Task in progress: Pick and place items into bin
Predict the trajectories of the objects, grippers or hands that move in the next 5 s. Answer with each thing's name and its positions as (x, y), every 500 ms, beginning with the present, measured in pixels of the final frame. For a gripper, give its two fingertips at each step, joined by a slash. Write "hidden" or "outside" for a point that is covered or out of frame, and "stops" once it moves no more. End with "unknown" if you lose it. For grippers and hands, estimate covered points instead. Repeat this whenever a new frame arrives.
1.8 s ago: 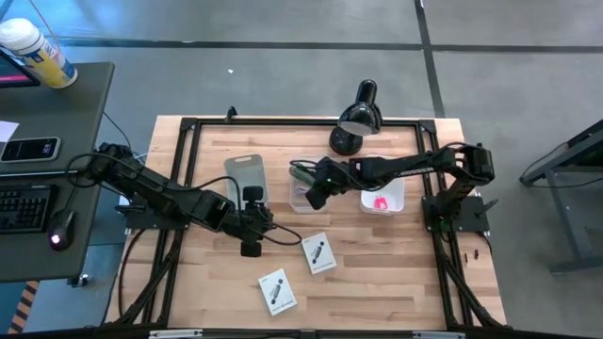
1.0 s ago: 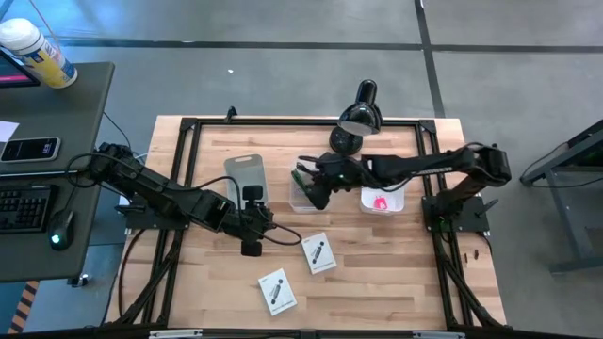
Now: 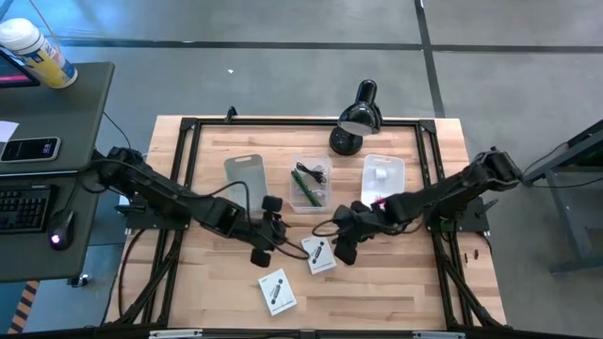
robot's left gripper: (290, 228)/(288, 237) (295, 242)/(292, 250) (298, 253)/(296, 261) (298, 254)/(298, 262) (301, 258)/(301, 266) (297, 264)/(300, 271) (300, 258)/(301, 267) (295, 259)/(295, 267) (294, 263)/(295, 271) (304, 265)/(305, 273) (295, 255)/(297, 259)
robot's right gripper: (333, 242)/(336, 235) (333, 250)/(337, 246) (333, 246)/(337, 242) (335, 248)/(340, 245) (332, 251)/(337, 247) (331, 252)/(336, 248) stops

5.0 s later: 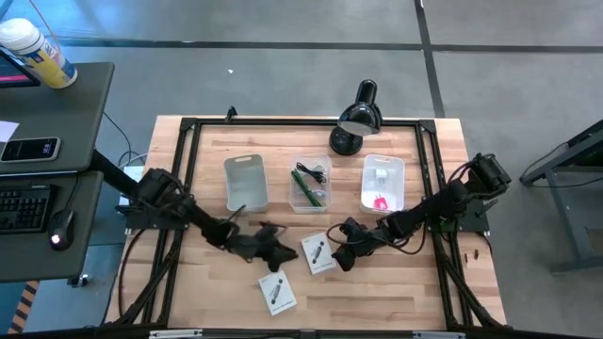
robot's left gripper: (295, 255)/(297, 259) (294, 256)/(296, 260) (293, 261)/(295, 265) (293, 260)/(295, 264) (296, 269)/(299, 272) (297, 268)/(301, 270) (300, 260)/(304, 262) (293, 259)/(299, 263) (300, 254)/(306, 258) stops
robot's right gripper: (332, 256)/(335, 252) (331, 254)/(335, 250) (338, 258)/(340, 254) (343, 251)/(342, 245) (343, 247)/(342, 241) (343, 247)/(342, 241) (343, 248)/(342, 242) (344, 251)/(342, 245) (342, 255)/(341, 249) (337, 253)/(336, 248) (332, 257)/(331, 251)

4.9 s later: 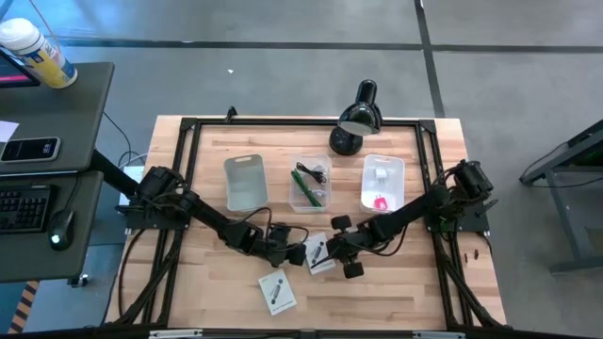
robot's right gripper: (333, 256)/(331, 251) (334, 255)/(333, 249) (331, 253)/(330, 247) (328, 256)/(327, 251) (327, 259)/(326, 253) (328, 259)/(327, 254) (328, 260)/(327, 254) (324, 262)/(322, 257) (322, 261)/(321, 255) stops

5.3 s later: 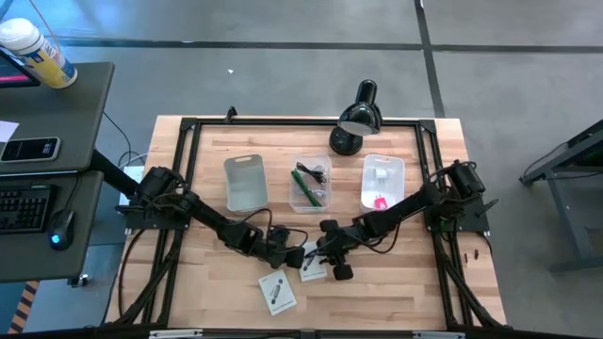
white product box: (312, 261) (310, 264) (312, 263) (313, 261) (314, 258) (315, 257) (316, 256) (319, 255) (324, 253) (328, 250) (329, 249)
robot's right gripper: (321, 262)/(319, 256) (321, 264)/(320, 259) (323, 261)/(321, 255) (326, 261)/(325, 255) (327, 257)/(326, 252) (328, 258)/(328, 253) (330, 258)/(329, 253) (333, 259)/(333, 253) (335, 259)/(335, 255) (338, 251)/(337, 248) (340, 252)/(340, 249)

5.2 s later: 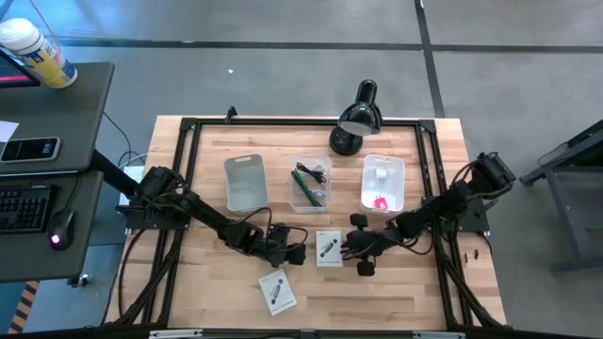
robot's left gripper: (299, 257)/(304, 258) (300, 257)/(306, 257) (302, 251)/(308, 253) (305, 253)/(311, 255) (313, 259)/(319, 261) (313, 257)/(326, 262) stops

